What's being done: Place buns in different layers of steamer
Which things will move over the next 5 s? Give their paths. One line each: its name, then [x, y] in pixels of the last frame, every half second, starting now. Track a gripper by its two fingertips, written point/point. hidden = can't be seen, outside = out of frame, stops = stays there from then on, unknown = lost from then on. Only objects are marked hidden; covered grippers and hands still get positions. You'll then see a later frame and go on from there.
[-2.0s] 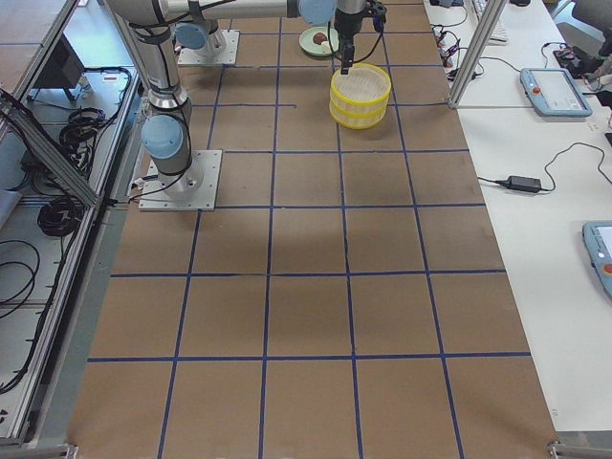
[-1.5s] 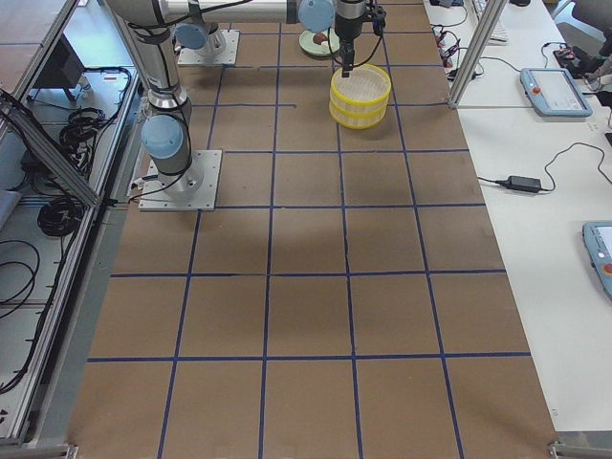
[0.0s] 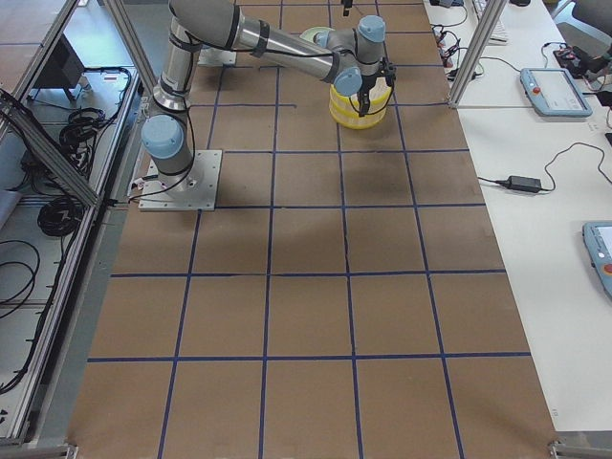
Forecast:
yellow steamer layer: [361, 90] [359, 88] [357, 85] [355, 93] [352, 102] [351, 107] [350, 106] [349, 104] [348, 102] [349, 100] [349, 97]
right gripper: [362, 116]/[362, 109] [362, 109]/[362, 104] [361, 103]/[361, 99] [359, 111]/[359, 107] [356, 122]/[357, 118] [354, 129]/[355, 125] [353, 130]/[354, 126] [352, 130]/[353, 126] [351, 129]/[352, 125] [350, 126]/[351, 123] [350, 124]/[351, 120]
left gripper: [346, 16]/[346, 12] [346, 27]/[346, 23] [346, 38]/[346, 34] [347, 52]/[347, 48] [349, 67]/[349, 63] [350, 79]/[350, 74] [350, 84]/[350, 79] [350, 90]/[350, 85] [349, 87]/[349, 82] [347, 69]/[347, 64] [344, 51]/[344, 47]

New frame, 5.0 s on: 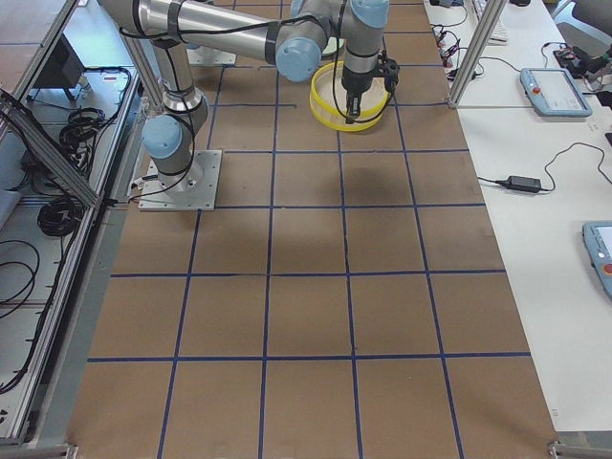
right gripper: [350, 123]/[351, 120] [351, 118]/[352, 115] [352, 113]/[353, 110] [353, 108]/[354, 105] stops
left gripper: [344, 50]/[344, 45] [336, 47]/[336, 42] [328, 43]/[328, 39] [320, 40]/[320, 35] [323, 38]/[323, 33] [326, 36]/[326, 32] [332, 38]/[332, 33] [338, 39]/[338, 34] [342, 40]/[342, 36] [342, 41]/[342, 36] [343, 45]/[343, 41]

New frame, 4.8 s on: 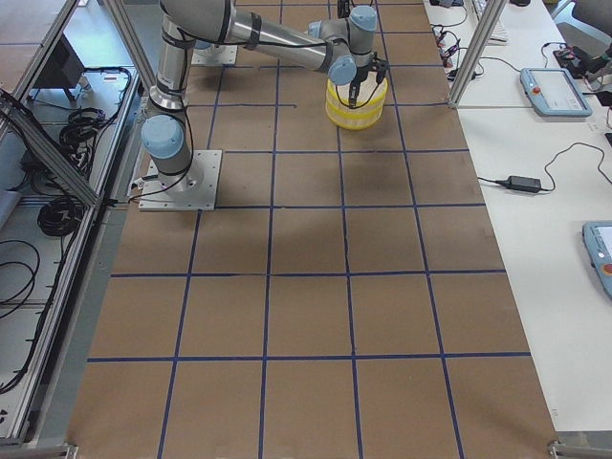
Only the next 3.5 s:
right gripper: [352, 108]/[353, 102] [353, 111]/[354, 104] [354, 112]/[355, 105] [350, 103]/[350, 97] [345, 94]/[346, 88] [343, 91]/[344, 85] [343, 90]/[344, 84] [345, 85]/[346, 79]
left gripper: [342, 41]/[342, 36] [344, 51]/[344, 46] [346, 61]/[346, 56] [347, 74]/[347, 68] [348, 87]/[348, 81] [348, 88]/[348, 82] [348, 88]/[348, 82] [348, 83]/[348, 77]

